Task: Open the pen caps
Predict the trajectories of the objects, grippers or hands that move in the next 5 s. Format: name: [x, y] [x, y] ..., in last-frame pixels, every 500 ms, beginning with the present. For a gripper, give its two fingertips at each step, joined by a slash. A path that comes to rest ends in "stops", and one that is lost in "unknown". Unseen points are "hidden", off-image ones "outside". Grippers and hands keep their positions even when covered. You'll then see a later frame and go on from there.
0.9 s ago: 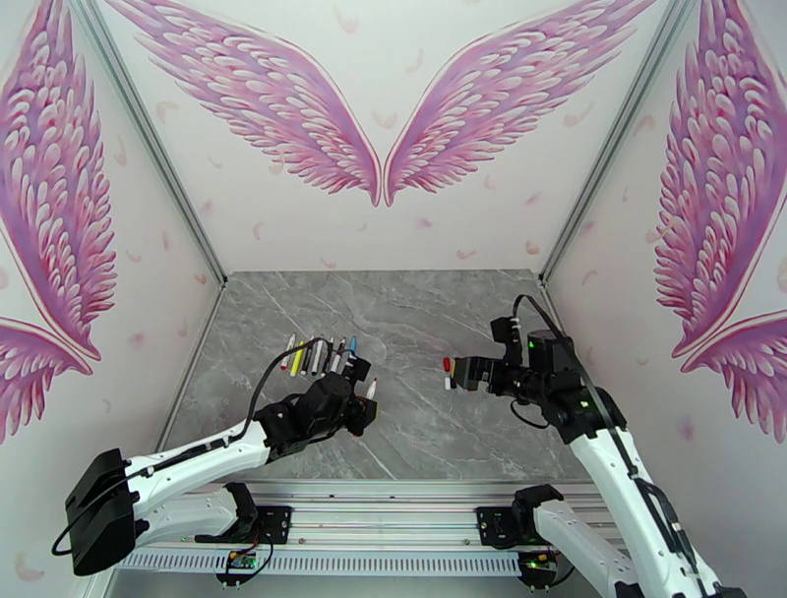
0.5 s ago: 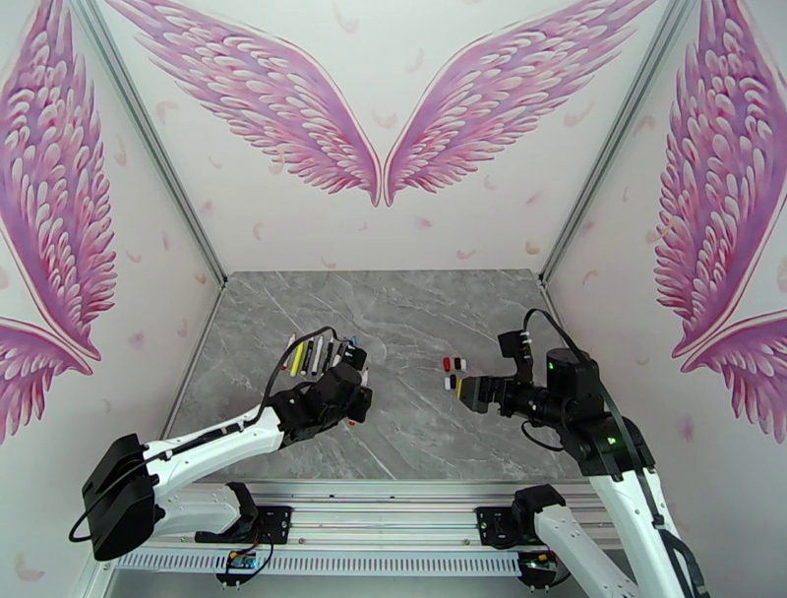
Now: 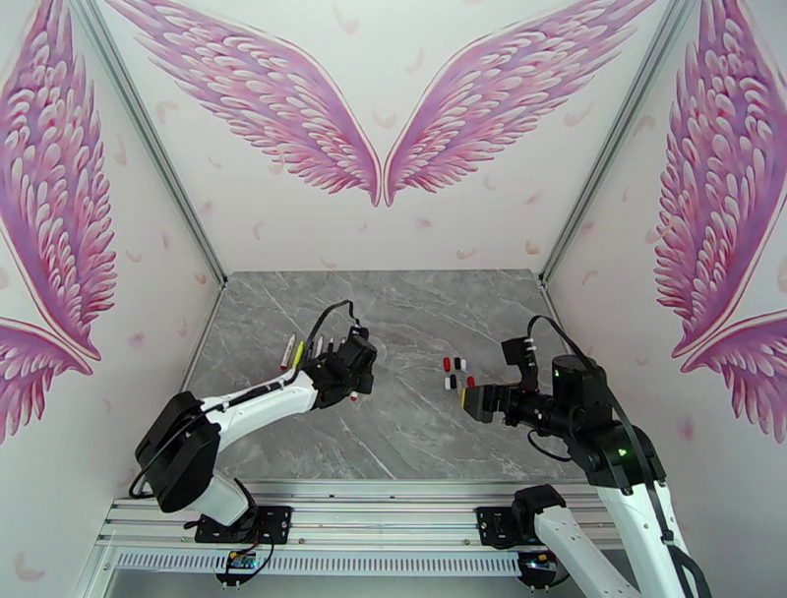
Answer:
white marker with red end: [359, 378] [364, 362] [363, 356] stops
left gripper: [355, 373]/[364, 375] [360, 359]/[369, 361] [359, 356]/[368, 357] [357, 356]/[369, 357] [350, 352]/[367, 355] [324, 339]/[353, 342] [252, 347]/[300, 346] [231, 357]/[282, 350] [217, 363]/[269, 352] [226, 355]/[277, 348] [232, 354]/[282, 349]
right gripper: [461, 401]/[467, 390] [462, 401]/[469, 390] [460, 399]/[466, 389] [460, 400]/[466, 389] [460, 401]/[466, 390] [461, 400]/[469, 388] [465, 392]/[476, 378] [467, 386]/[490, 376] [468, 379]/[501, 375] [466, 375]/[506, 377] [468, 372]/[508, 374]

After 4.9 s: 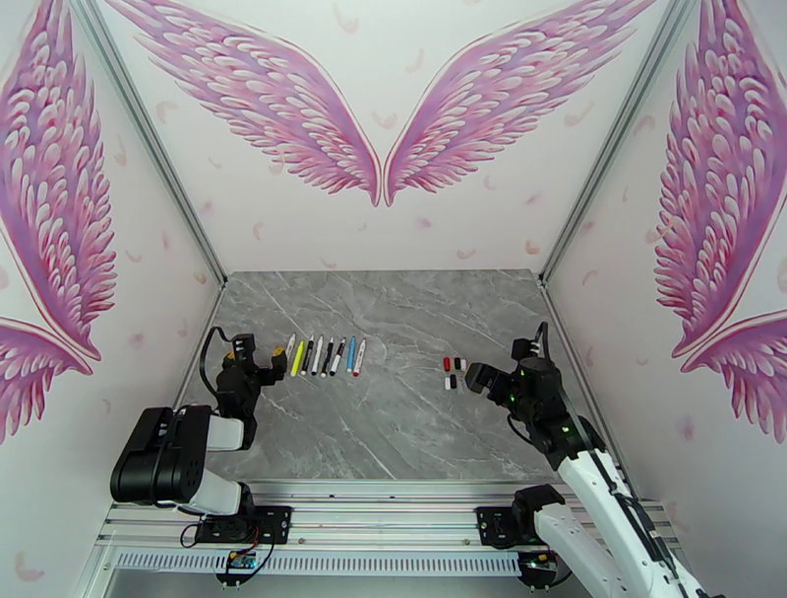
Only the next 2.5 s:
right gripper: [467, 374]/[507, 377] [470, 363]/[512, 364] [471, 353]/[518, 352] [470, 344]/[521, 347] [467, 342]/[517, 344] [465, 343]/[515, 344]

